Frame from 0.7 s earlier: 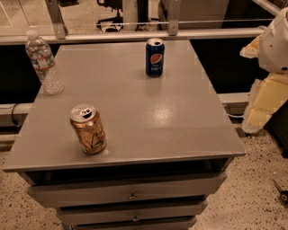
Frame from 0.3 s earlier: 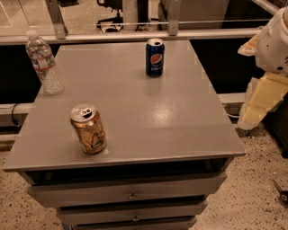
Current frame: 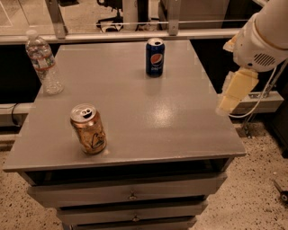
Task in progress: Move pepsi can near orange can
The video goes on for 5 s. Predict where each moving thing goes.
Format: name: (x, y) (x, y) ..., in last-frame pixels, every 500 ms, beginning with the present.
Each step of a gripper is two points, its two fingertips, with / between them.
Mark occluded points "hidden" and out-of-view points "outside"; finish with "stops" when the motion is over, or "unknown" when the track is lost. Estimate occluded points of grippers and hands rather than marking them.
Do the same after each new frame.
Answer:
blue Pepsi can: (155, 58) (155, 58) (155, 58) (155, 58) (155, 58) (152, 58) (150, 56) (143, 61) (130, 84) (118, 100) (113, 105)
robot gripper: (221, 112)/(225, 48) (192, 94)/(207, 42) (176, 81)/(196, 41) (165, 72)/(188, 43) (154, 70)/(176, 45) (148, 64)/(157, 50) (144, 61)/(149, 49) (139, 67)/(143, 54) (127, 91)/(130, 74) (117, 109)/(119, 88) (113, 116)/(113, 92)

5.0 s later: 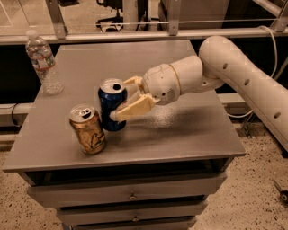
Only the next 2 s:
blue Pepsi can: (113, 105) (110, 110) (109, 114) (108, 116) (108, 117)
robot gripper: (113, 116)/(113, 92) (112, 121)/(110, 96) (111, 126)/(108, 99) (116, 132)/(107, 97) (132, 142)/(109, 87)

